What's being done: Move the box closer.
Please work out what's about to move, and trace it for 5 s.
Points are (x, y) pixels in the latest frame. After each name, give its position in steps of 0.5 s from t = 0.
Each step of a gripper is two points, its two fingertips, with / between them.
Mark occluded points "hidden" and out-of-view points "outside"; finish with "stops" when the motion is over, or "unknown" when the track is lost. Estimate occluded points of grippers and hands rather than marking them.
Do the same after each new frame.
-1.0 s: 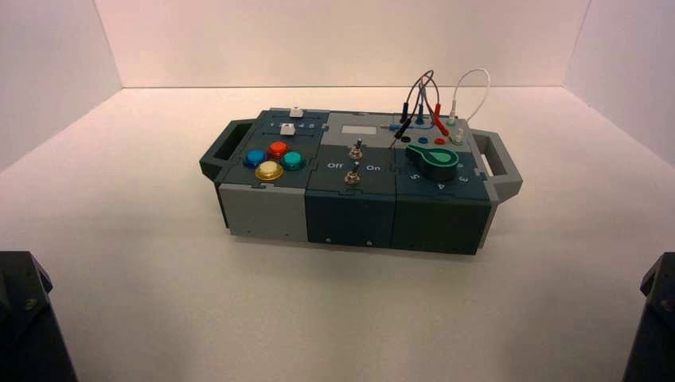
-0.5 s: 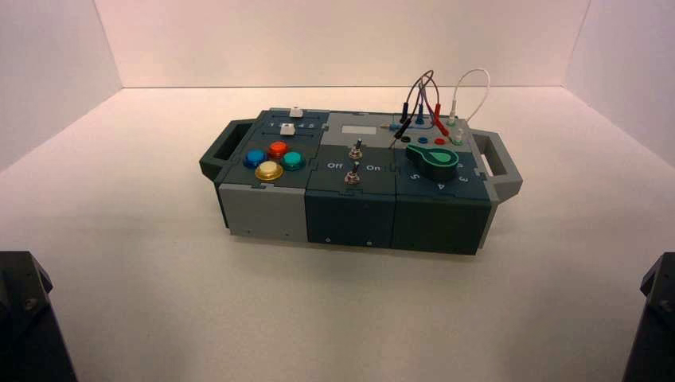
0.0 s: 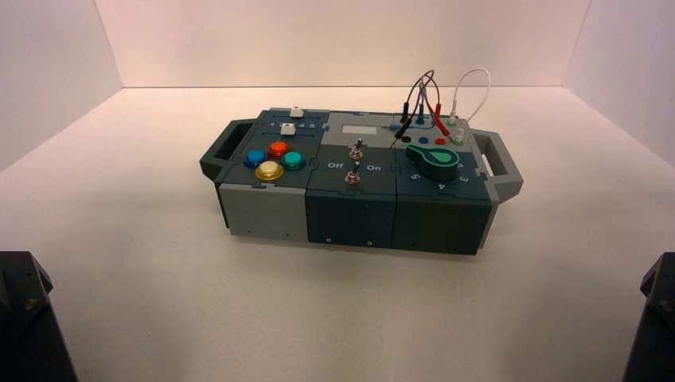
control box with buttons and wires: (359, 181) (359, 181) (359, 181) (359, 181) (359, 181) (359, 181) (360, 185) (361, 194) (365, 208) (368, 218) (373, 232)
robot's left gripper: outside outside (262, 2)/(262, 2) (303, 59)/(304, 59) (307, 82)/(307, 82) (308, 108)/(308, 108) (302, 117)/(302, 117) (296, 129)/(297, 129) (295, 140)/(295, 140) (289, 147)/(290, 147) (286, 157)/(286, 157)
robot's right gripper: outside outside (456, 10)/(457, 10) (441, 73)/(442, 73) (428, 100)/(429, 100) (423, 103)/(423, 103) (410, 113)/(410, 113) (396, 122)/(396, 122) (404, 127)/(404, 127) (416, 132)/(417, 132) (429, 142)/(430, 142)

